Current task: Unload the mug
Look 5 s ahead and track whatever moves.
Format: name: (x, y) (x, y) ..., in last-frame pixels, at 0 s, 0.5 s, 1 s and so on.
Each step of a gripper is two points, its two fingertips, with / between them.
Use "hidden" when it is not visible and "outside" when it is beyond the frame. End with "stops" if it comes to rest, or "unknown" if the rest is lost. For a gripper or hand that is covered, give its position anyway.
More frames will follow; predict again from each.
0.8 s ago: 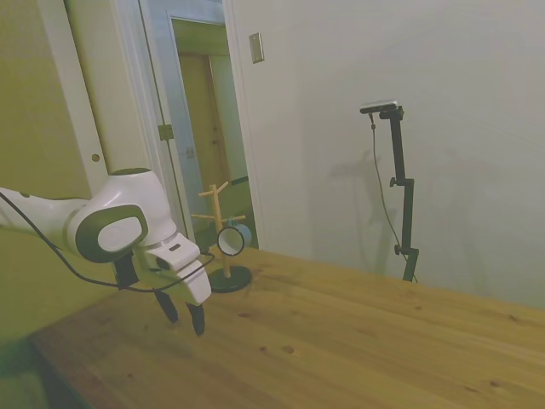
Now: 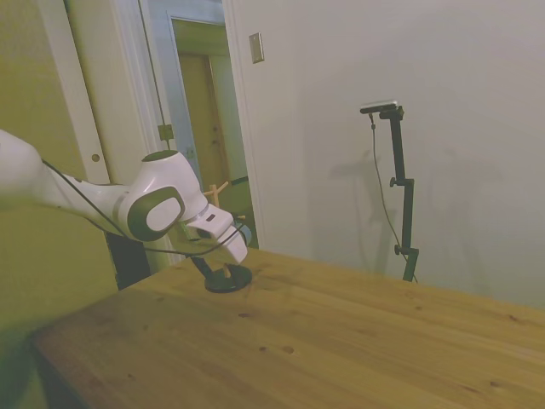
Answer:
light blue enamel mug: (234, 239) (234, 239) (234, 239) (234, 239) (234, 239) (235, 238) (236, 239) (233, 236) (231, 233) (230, 227) (242, 224)
gripper: (239, 287)/(214, 280) (250, 262)/(225, 258) (254, 250)/(230, 246) (262, 246)/(238, 242) (265, 245)/(241, 242) (261, 244)/(242, 242) (253, 244)/(243, 243) (247, 242)/(246, 242) (245, 235)/(245, 235) (244, 227)/(244, 227) (249, 226)/(249, 226)

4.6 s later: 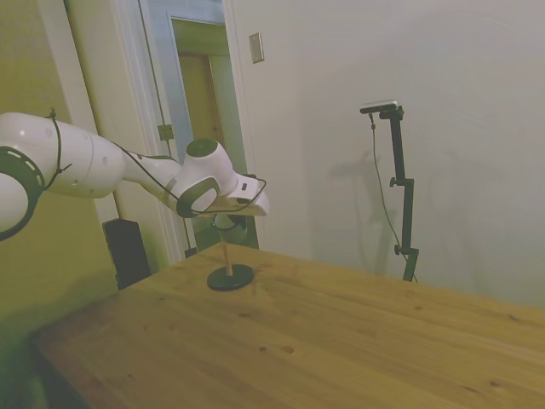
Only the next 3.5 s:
light blue enamel mug: (230, 226) (245, 223) (260, 221) (267, 242) (270, 280) (273, 311) stops
gripper: (244, 227)/(244, 227) (252, 225)/(252, 225) (273, 219)/(273, 219) (284, 244)/(284, 244) (274, 300)/(274, 300) (287, 315)/(287, 315) (289, 316)/(289, 316) (290, 308)/(282, 305)

